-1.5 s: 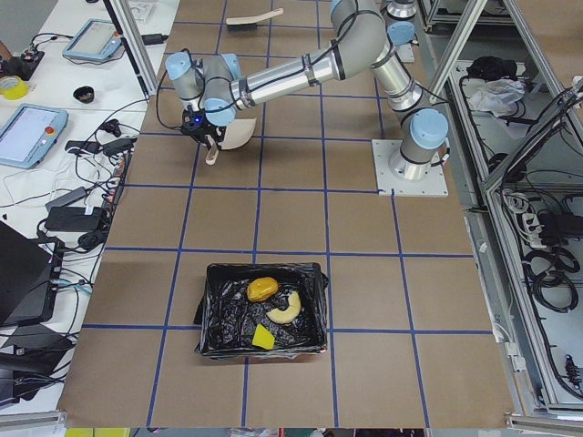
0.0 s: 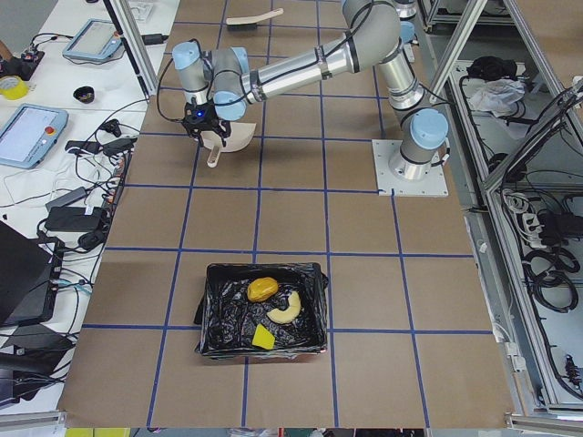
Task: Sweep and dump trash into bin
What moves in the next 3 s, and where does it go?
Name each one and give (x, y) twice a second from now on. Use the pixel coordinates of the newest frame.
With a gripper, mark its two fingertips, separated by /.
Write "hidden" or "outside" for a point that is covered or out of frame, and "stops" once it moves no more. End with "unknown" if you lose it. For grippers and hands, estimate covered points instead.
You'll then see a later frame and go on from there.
robot's left gripper: (224, 146)/(203, 146) (229, 117)/(202, 116) (239, 84)/(209, 79) (248, 73)/(226, 61) (260, 69)/(251, 53) (265, 63)/(261, 47) (270, 62)/(271, 47)

